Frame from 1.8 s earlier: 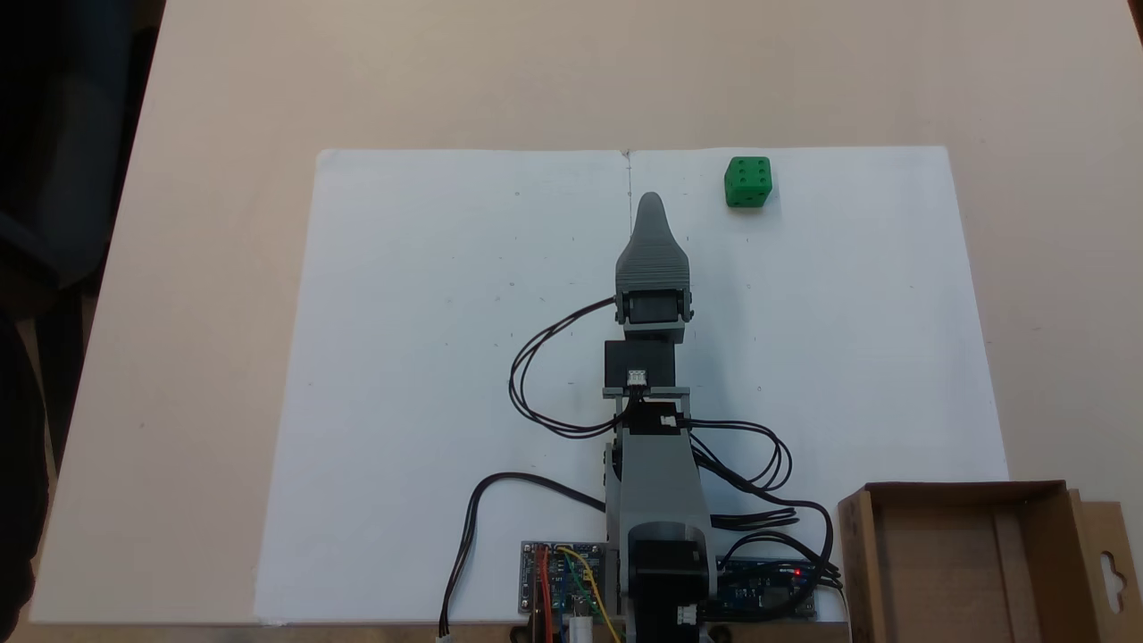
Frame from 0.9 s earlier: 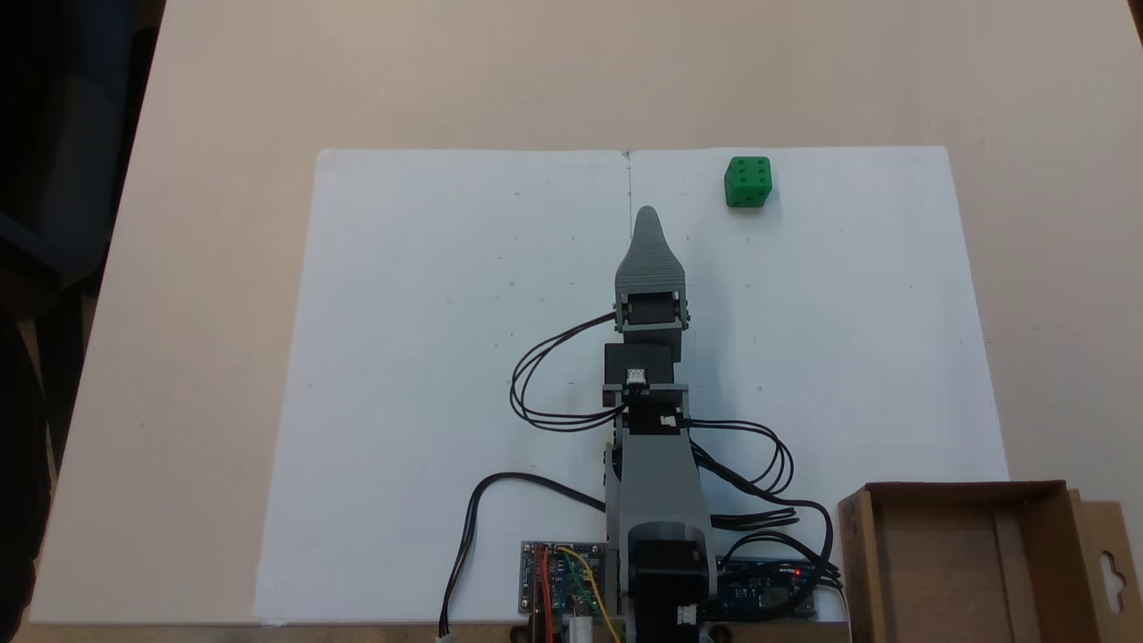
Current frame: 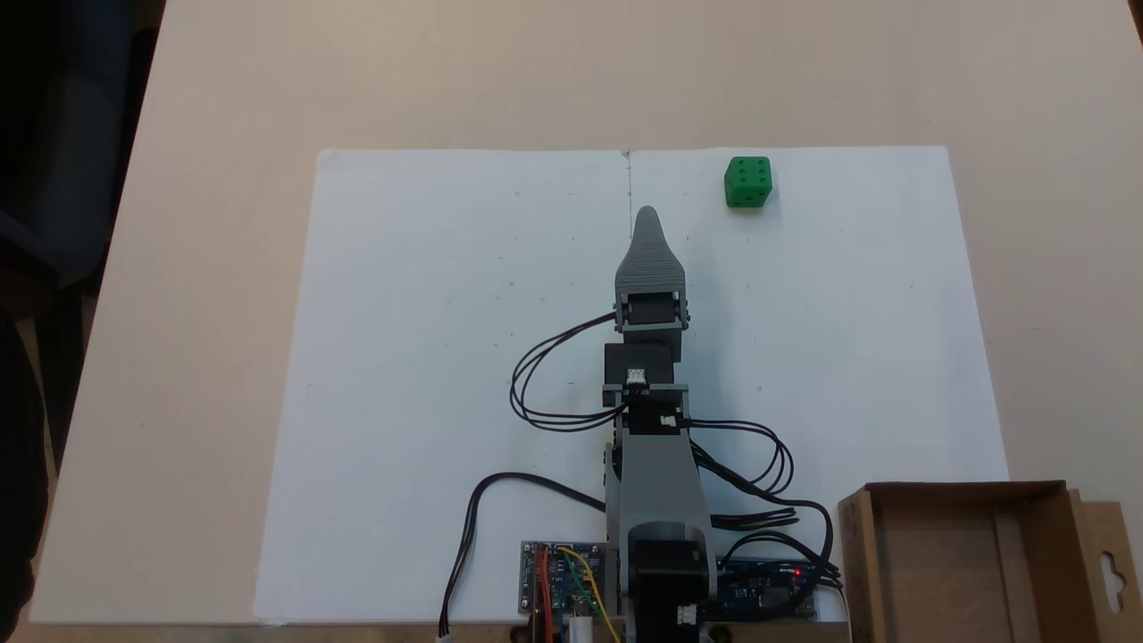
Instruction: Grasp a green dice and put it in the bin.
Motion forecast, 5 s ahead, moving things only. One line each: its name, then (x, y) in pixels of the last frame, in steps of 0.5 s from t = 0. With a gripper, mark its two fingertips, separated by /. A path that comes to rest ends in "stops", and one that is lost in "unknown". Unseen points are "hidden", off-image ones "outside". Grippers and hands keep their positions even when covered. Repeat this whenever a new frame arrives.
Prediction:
gripper: (659, 202)/(645, 215) (658, 202)/(645, 214) (660, 150)/(647, 190) (651, 24)/(640, 92) (665, 16)/(659, 88) outside/(733, 62) (823, 31)/(790, 92) (841, 65)/(797, 114) (839, 54)/(796, 104) (814, 59)/(773, 106) (808, 68)/(767, 114)

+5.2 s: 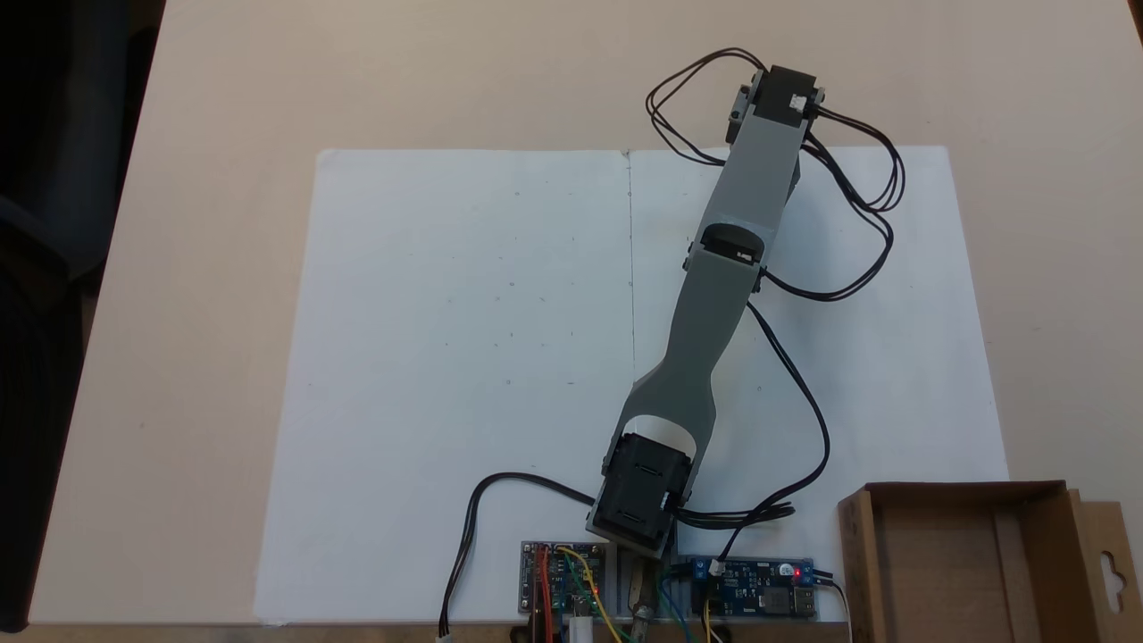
gripper: (805, 73)/(765, 119) (802, 79)/(763, 124) (801, 78)/(764, 119) (785, 95)/(765, 118) (871, 35)/(848, 64) (1117, 130)/(1079, 164) outside outside/(1135, 571) outside/(1122, 582) outside outside

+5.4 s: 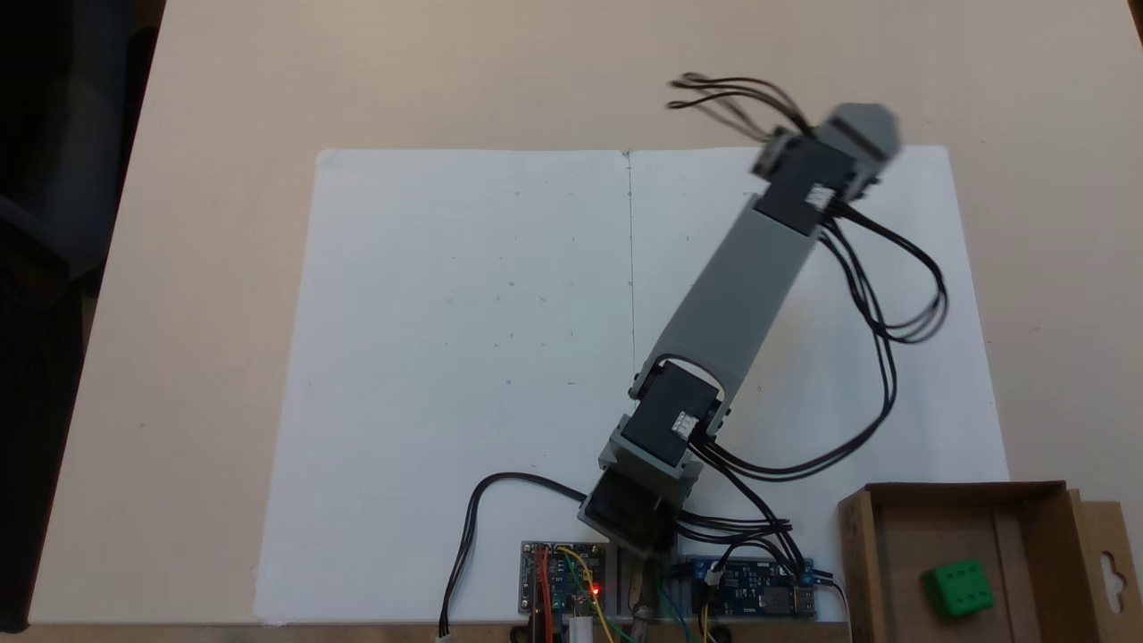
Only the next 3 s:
gripper: outside/(885, 77) (659, 151)/(657, 210) (655, 179)/(652, 226) (643, 209)/(641, 243) (649, 201)/(646, 219) (659, 211)/(654, 211) (669, 228)/(665, 213)

